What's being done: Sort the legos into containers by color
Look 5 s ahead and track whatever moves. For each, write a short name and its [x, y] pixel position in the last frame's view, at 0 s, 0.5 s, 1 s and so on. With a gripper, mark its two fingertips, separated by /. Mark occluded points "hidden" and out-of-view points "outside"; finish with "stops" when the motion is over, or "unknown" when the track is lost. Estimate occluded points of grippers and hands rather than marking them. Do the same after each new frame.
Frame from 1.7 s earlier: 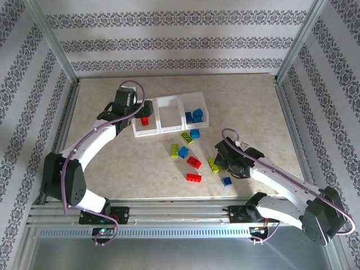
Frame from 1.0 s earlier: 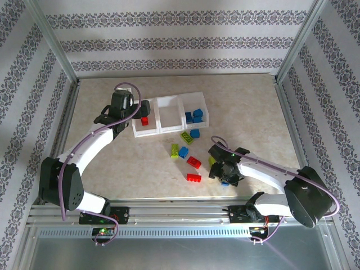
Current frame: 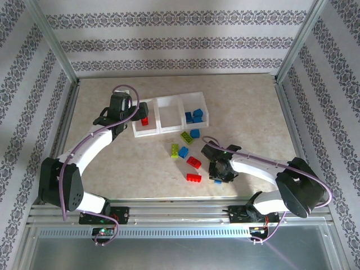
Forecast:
blue square brick: [218, 179] hidden hidden hidden hidden [189, 106] stops
robot's left gripper: [123, 110]/[143, 107] [123, 110]/[143, 108] [122, 112]/[141, 109] [122, 115]/[141, 112] [123, 120]/[142, 118] [142, 131]/[161, 133] [158, 150]/[176, 156] [163, 152]/[181, 158] [163, 152]/[178, 158] [166, 151]/[177, 154] [169, 150]/[175, 153]
robot's right gripper: [215, 178]/[221, 179] [203, 146]/[209, 146] [196, 110]/[202, 111] [193, 106]/[201, 106] [190, 107]/[203, 107] [195, 109]/[215, 111] [210, 118]/[229, 123] [213, 117]/[232, 124] stops

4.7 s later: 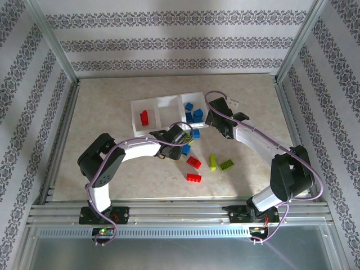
robot's left gripper: [168, 151]/[177, 154] [169, 150]/[175, 152] [168, 141]/[174, 143] [165, 114]/[172, 116] [164, 112]/[172, 114] [157, 109]/[175, 112] [150, 109]/[170, 111] [146, 109]/[166, 111] [145, 109]/[166, 111] [145, 109]/[165, 111] [140, 111]/[161, 113]
robot's right gripper: [214, 118]/[233, 124] [214, 118]/[233, 125] [217, 119]/[236, 127] [224, 126]/[243, 134] [223, 136]/[242, 144] [222, 150]/[239, 157] [222, 158]/[237, 165] [220, 159]/[232, 166] [222, 162]/[230, 167] [223, 163]/[228, 167] [215, 145]/[220, 147]

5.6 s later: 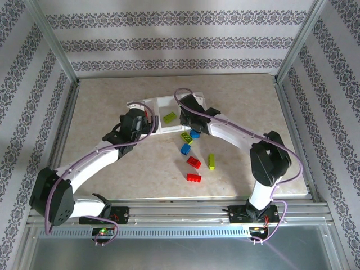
lime green brick: [211, 161] [211, 161] [211, 161] [211, 161] [211, 161] [211, 161] [211, 161] [211, 161] [209, 158] [195, 138] [174, 113]
robot's left gripper: [132, 116]/[153, 117] [127, 119]/[148, 119] [126, 122]/[147, 121] [126, 122]/[148, 121] [126, 122]/[147, 121] [128, 125]/[148, 124] [127, 126]/[148, 123] [128, 127]/[148, 124] [128, 128]/[148, 125] [128, 128]/[148, 125] [125, 129]/[145, 125]
robot's right gripper: [186, 117]/[191, 118] [169, 110]/[174, 110] [165, 110]/[172, 110] [168, 106]/[176, 105] [184, 117]/[192, 117] [204, 138]/[213, 139] [208, 156]/[217, 157] [207, 162]/[214, 162] [208, 161]/[212, 161] [191, 137]/[194, 137] [170, 111]/[174, 111]

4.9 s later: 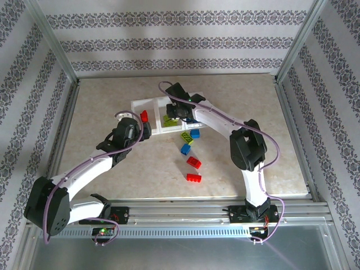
lime green brick: [174, 114] [170, 111] [166, 109] stops
robot's left gripper: [126, 129]/[146, 125] [125, 129]/[144, 125] [125, 130]/[145, 126] [127, 130]/[147, 128] [138, 130]/[157, 130] [168, 149]/[186, 157] [182, 161]/[192, 176] [185, 170]/[190, 186] [188, 173]/[192, 186] [191, 175]/[193, 184] [192, 176]/[194, 180]
robot's right gripper: [172, 114]/[176, 114] [165, 107]/[168, 107] [163, 105]/[170, 104] [163, 105]/[171, 104] [174, 104]/[187, 103] [197, 117]/[217, 119] [213, 123]/[233, 128] [213, 123]/[233, 128] [214, 124]/[234, 130] stops

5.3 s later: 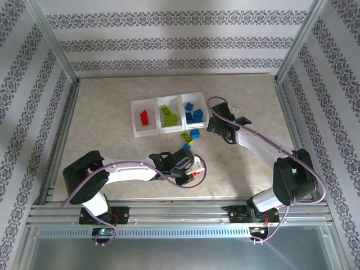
red brick: [192, 172] [174, 154] [152, 133] [141, 114] [142, 110] hidden hidden [152, 119] stops
robot's left gripper: [190, 173]/[192, 177] [174, 151]/[178, 155] [151, 132]/[156, 133] [139, 117]/[143, 117] [141, 113]/[146, 113] [145, 117]/[149, 117] [146, 119]/[150, 118] [148, 116]/[153, 116] [145, 115]/[154, 115] [141, 113]/[151, 112] [139, 116]/[149, 116]
robot's right gripper: [215, 126]/[235, 131] [215, 126]/[234, 132] [213, 127]/[232, 133] [212, 127]/[231, 133] [210, 129]/[229, 135] [210, 128]/[229, 134] [210, 128]/[229, 134] [209, 129]/[228, 135] [208, 128]/[227, 134] [200, 130]/[219, 134] [192, 130]/[210, 134]

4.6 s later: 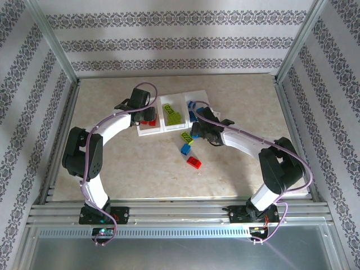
robot's left gripper: [141, 114]/[151, 114] [139, 116]/[149, 116] [137, 115]/[147, 115] [135, 110]/[149, 109] [128, 108]/[148, 108] [125, 109]/[145, 108] [125, 109]/[146, 108] [125, 110]/[146, 108] [125, 112]/[145, 110] [124, 111]/[145, 110] [124, 115]/[144, 114]
robot's right gripper: [197, 130]/[216, 134] [191, 130]/[209, 133] [189, 131]/[203, 133] [191, 132]/[202, 134] [193, 133]/[204, 135] [192, 133]/[204, 136] [191, 134]/[202, 136] [194, 134]/[201, 136] [199, 120]/[206, 121] [195, 107]/[202, 107] [193, 100]/[204, 100]

